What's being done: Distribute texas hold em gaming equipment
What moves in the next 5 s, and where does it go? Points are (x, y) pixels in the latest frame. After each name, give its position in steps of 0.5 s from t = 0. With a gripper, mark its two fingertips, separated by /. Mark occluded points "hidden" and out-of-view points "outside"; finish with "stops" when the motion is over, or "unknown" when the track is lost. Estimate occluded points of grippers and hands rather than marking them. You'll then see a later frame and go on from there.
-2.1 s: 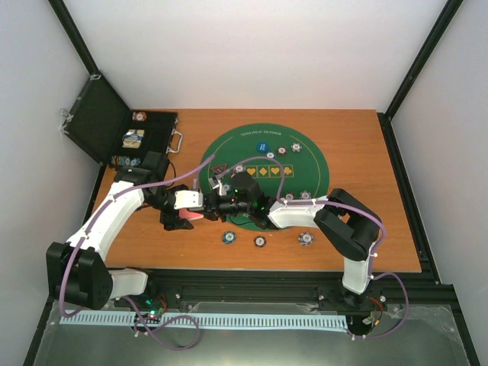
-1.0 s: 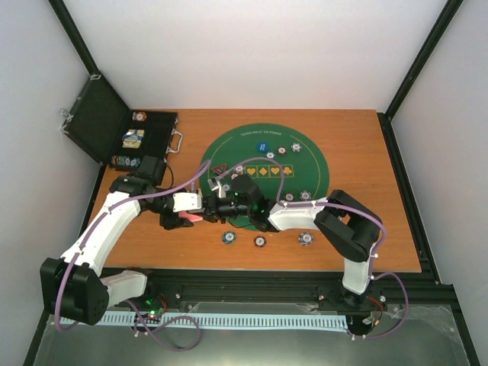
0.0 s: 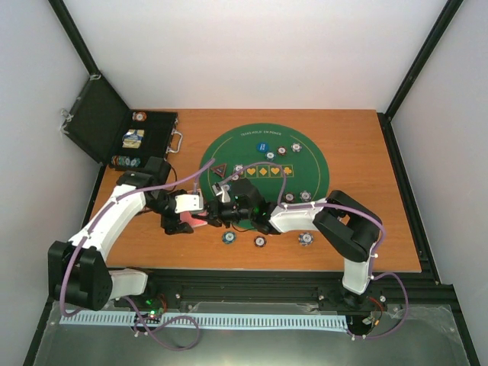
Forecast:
red-backed playing card: (194, 218) (194, 218) (193, 218) (193, 217) (192, 218) (192, 218) (195, 216) (198, 214) (210, 198) (217, 176) (217, 163)
robot's right gripper: (192, 216)/(194, 217) (191, 215)/(192, 216) (191, 215)/(192, 216) (188, 214)/(194, 218) (188, 218)/(195, 223) (193, 217)/(200, 221) (198, 215)/(203, 217) (202, 214)/(203, 214) (212, 203)/(213, 203) (222, 169)/(222, 169) (220, 165)/(221, 165)

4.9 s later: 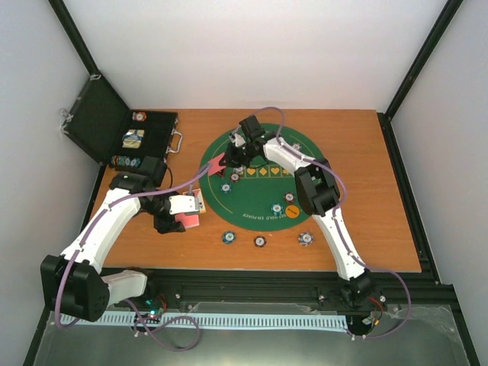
red-backed playing card: (187, 220) (186, 220) (186, 220) (186, 220) (185, 220) (185, 220) (188, 220) (197, 216) (217, 197) (253, 158) (269, 140)
robot's right gripper: (220, 164)/(220, 165) (228, 163)/(235, 165) (220, 192)/(232, 197) (197, 211)/(208, 216) (182, 212)/(191, 216) (179, 215)/(187, 220) (186, 215)/(192, 218) (194, 213)/(196, 214) (209, 205)/(210, 205) (257, 144)/(257, 144) (268, 139)/(269, 139)

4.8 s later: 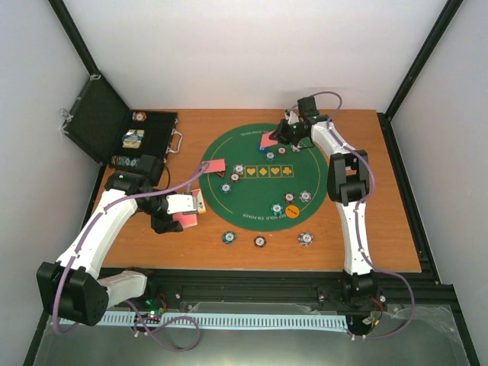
red-backed playing card: (185, 220) (185, 220) (185, 220) (184, 220) (183, 220) (183, 220) (184, 220) (187, 220) (190, 220) (197, 218) (213, 214)
robot's right gripper: (269, 138)/(269, 138) (269, 133)/(275, 138) (283, 133)/(293, 138) (251, 171)/(265, 177) (209, 212)/(221, 215) (191, 215)/(202, 219) (180, 217)/(191, 222) (177, 217)/(186, 222) (186, 217)/(193, 220) (194, 215)/(197, 216) (212, 214)/(213, 214)

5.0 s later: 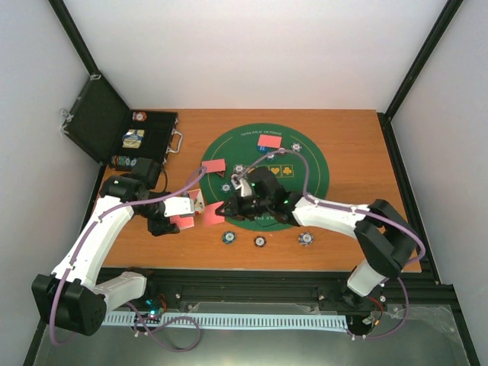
red-backed playing card: (214, 213) (263, 197) (266, 191) (270, 193) (272, 194) hidden (272, 194) stops
robot's right gripper: (217, 211)/(217, 211) (267, 196)/(268, 196) (268, 189)/(268, 190) (277, 194)/(281, 195) (279, 182)/(289, 185) (233, 202)/(247, 206) (194, 212)/(207, 216) (180, 214)/(191, 219) (172, 217)/(182, 223) (175, 219)/(184, 224) (185, 216)/(191, 220)

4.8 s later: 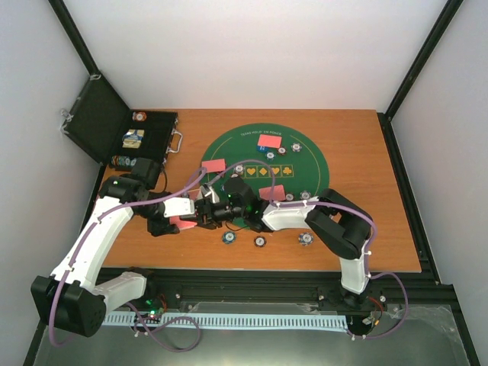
red-backed playing card: (184, 221) (196, 214) (207, 204) (217, 179) (222, 163) stops
robot's right gripper: (181, 217)/(188, 222) (189, 215)/(193, 217) (209, 207)/(209, 207) (222, 164)/(222, 164) (222, 161)/(222, 161) (221, 161)/(228, 165) (233, 166)/(242, 170) (209, 205)/(219, 210) (192, 212)/(200, 216) (182, 217)/(190, 221) (172, 219)/(180, 223)

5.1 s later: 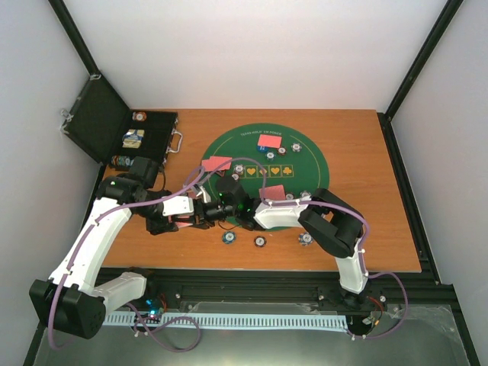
red-backed playing card: (181, 220) (190, 215) (199, 211) (215, 194) (242, 167) (270, 141) stops
robot's right gripper: (172, 219)/(180, 223) (185, 216)/(191, 220) (197, 213)/(200, 214) (212, 204)/(212, 204) (256, 141)/(256, 141) (275, 142)/(278, 144) (280, 143)/(292, 151) (260, 181)/(274, 184) (209, 204)/(221, 208) (184, 218)/(195, 222) (174, 220)/(184, 223)

